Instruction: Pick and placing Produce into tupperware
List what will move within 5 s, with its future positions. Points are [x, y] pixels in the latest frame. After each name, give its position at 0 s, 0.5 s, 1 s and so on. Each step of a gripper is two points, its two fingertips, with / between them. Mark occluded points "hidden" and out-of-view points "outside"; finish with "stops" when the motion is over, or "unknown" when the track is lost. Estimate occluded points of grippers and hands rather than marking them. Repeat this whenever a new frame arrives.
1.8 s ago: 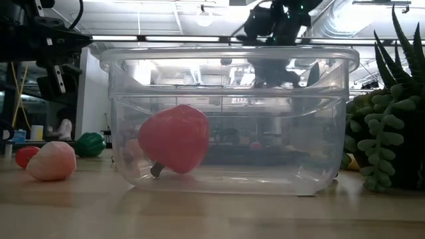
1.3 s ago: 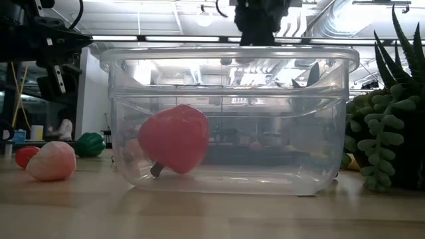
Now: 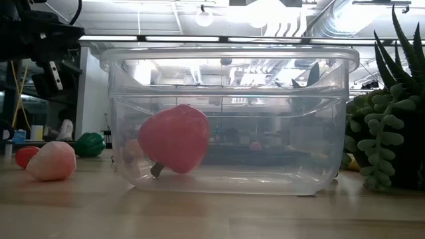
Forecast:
small pink round fruit: hidden hidden [250, 1] [255, 16] [253, 33] [250, 52] [244, 71] [243, 122] [246, 161] stops
robot's left gripper: [80, 18]/[80, 18] [73, 13]/[73, 13] [71, 11]/[71, 11] [67, 9]/[67, 8] [66, 8]/[66, 8] [65, 7]/[64, 7] [64, 6]/[64, 6] [63, 6]/[63, 6] [63, 6]/[63, 6] [59, 3]/[59, 3] [59, 3]/[59, 3]
robot's right gripper: outside outside outside/[259, 12] [257, 3]/[270, 25] [251, 22]/[264, 40] [245, 54]/[260, 68] [240, 67]/[259, 82] [225, 50]/[250, 72] [223, 13]/[239, 28] [235, 35]/[245, 43] [232, 30]/[242, 37]

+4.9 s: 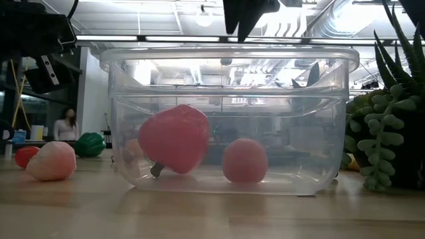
robot's left gripper: [59, 3]/[59, 3] [59, 3]/[59, 3] [73, 13]/[73, 12] [92, 31]/[92, 31] [94, 33]/[94, 33] [95, 34]/[95, 34] [95, 34]/[95, 34] [95, 34]/[95, 34] [91, 30]/[91, 30] [88, 26]/[88, 26] [88, 26]/[88, 26]
robot's right gripper: [232, 35]/[241, 42] [250, 19]/[258, 25] [280, 38]/[287, 48] [313, 95]/[316, 101] [307, 120]/[311, 124] [282, 124]/[285, 126] [273, 122]/[279, 125] [267, 125]/[276, 128] [263, 126]/[269, 130] [270, 128]/[269, 130] [273, 136]/[270, 137]

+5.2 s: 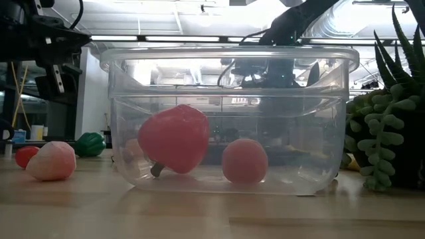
robot's right gripper: [273, 139]/[269, 139] [270, 144]/[267, 144] [268, 147]/[265, 147] [265, 147]/[263, 147] [269, 148]/[267, 148] [269, 152]/[267, 152] [266, 151]/[264, 151] [267, 156]/[265, 156] [265, 155]/[264, 155] [265, 155]/[264, 155] [263, 152]/[262, 152]

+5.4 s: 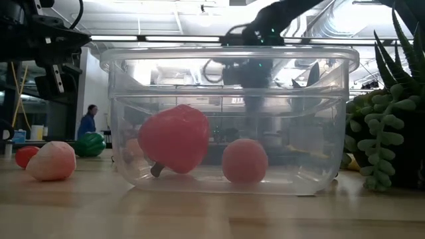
dark cherry with stem: [253, 122] [252, 105] [243, 70] hidden hidden hidden hidden hidden [225, 44] [195, 63] [190, 72]
robot's left gripper: [87, 26]/[87, 25] [87, 26]/[87, 26] [88, 26]/[88, 26] [88, 26]/[88, 26] [88, 26]/[88, 26] [87, 26]/[87, 25] [87, 25]/[87, 25] [86, 25]/[86, 24] [83, 21]/[83, 21] [76, 15]/[76, 15] [75, 14]/[74, 14]
robot's right gripper: [246, 122]/[246, 123] [252, 105]/[252, 108] [244, 70]/[243, 75] [242, 20]/[241, 27] outside outside outside outside [231, 58]/[238, 68] [191, 62]/[202, 71] [187, 74]/[199, 84]

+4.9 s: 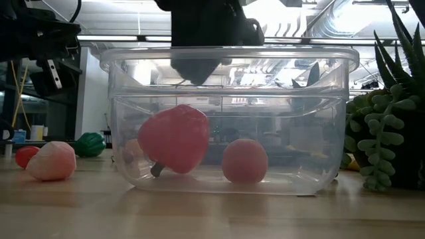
small pink round fruit: [245, 161] [245, 161] [245, 161] [268, 160] [286, 159] [282, 159] stops
dark cherry with stem: [189, 70] [194, 76] [199, 76] [228, 123] [252, 160] stops
robot's left gripper: [75, 14]/[75, 14] [73, 13]/[73, 13] [73, 13]/[73, 13] [73, 13]/[73, 13] [73, 13]/[73, 13] [73, 13]/[73, 13] [75, 14]/[75, 14] outside outside [93, 40]/[95, 28] [77, 47]/[92, 40]
robot's right gripper: [187, 72]/[198, 82] [193, 82]/[203, 92] [196, 79]/[209, 93] [196, 79]/[211, 94] [172, 33]/[185, 50] [168, 18]/[180, 36] [182, 43]/[187, 50] [207, 70]/[210, 73] [213, 59]/[215, 63] [220, 65]/[222, 67] [227, 66]/[228, 69]

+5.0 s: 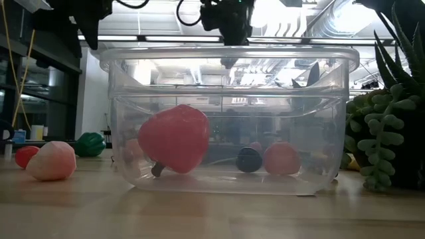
robot's left gripper: [77, 47]/[92, 40] [64, 58]/[84, 56] [52, 96]/[78, 96] [79, 106]/[107, 102] [75, 116]/[102, 116] [78, 125]/[104, 124] [63, 134]/[90, 135] [79, 136]/[107, 134] stops
robot's right gripper: [227, 66]/[228, 69] [231, 68]/[232, 71] [237, 65]/[237, 68] [239, 60]/[239, 63] stops

